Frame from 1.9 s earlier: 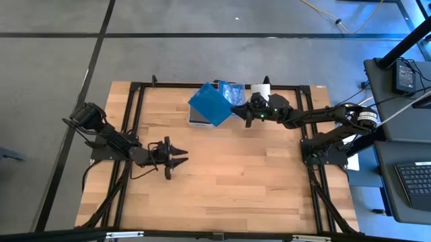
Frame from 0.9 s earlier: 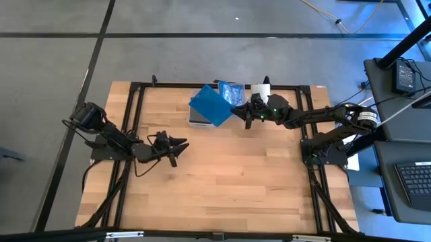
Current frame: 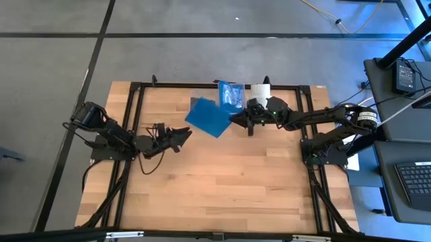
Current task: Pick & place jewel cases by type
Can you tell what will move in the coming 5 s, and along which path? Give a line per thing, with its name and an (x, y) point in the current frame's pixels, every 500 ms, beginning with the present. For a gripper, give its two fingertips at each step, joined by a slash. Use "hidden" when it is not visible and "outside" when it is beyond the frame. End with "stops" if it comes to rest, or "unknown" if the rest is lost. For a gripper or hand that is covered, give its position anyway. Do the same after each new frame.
blue plastic sleeve: (209, 117) (208, 122) (208, 122) (210, 120) (215, 114) (222, 99) (222, 89) (225, 92) (228, 94) stops
robot's left gripper: (190, 129)/(192, 132) (192, 127)/(193, 131) (193, 126)/(193, 128) (193, 126)/(193, 126) (196, 119)/(196, 120) (207, 98)/(207, 99) (211, 83)/(211, 83) (217, 82)/(218, 82) (219, 84)/(220, 84) (222, 84)/(224, 83) (217, 78)/(221, 78)
robot's right gripper: (229, 119)/(229, 117) (229, 122)/(229, 120) (229, 121)/(229, 119) (230, 121)/(229, 118) (241, 111)/(241, 104) (251, 119)/(251, 112) (258, 116)/(260, 110) (260, 122)/(262, 115) stops

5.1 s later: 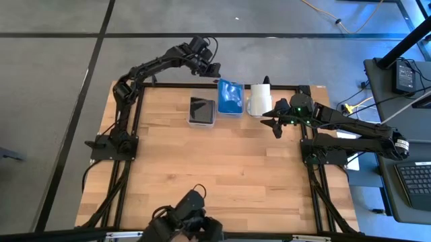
robot's left gripper: (216, 77)/(220, 77) (209, 83)/(212, 87) (192, 115)/(193, 121) (179, 121)/(179, 126) (172, 120)/(172, 126) stops
robot's right gripper: (260, 122)/(262, 116) (261, 125)/(263, 119) (269, 132)/(269, 125) (274, 132)/(274, 125) stops

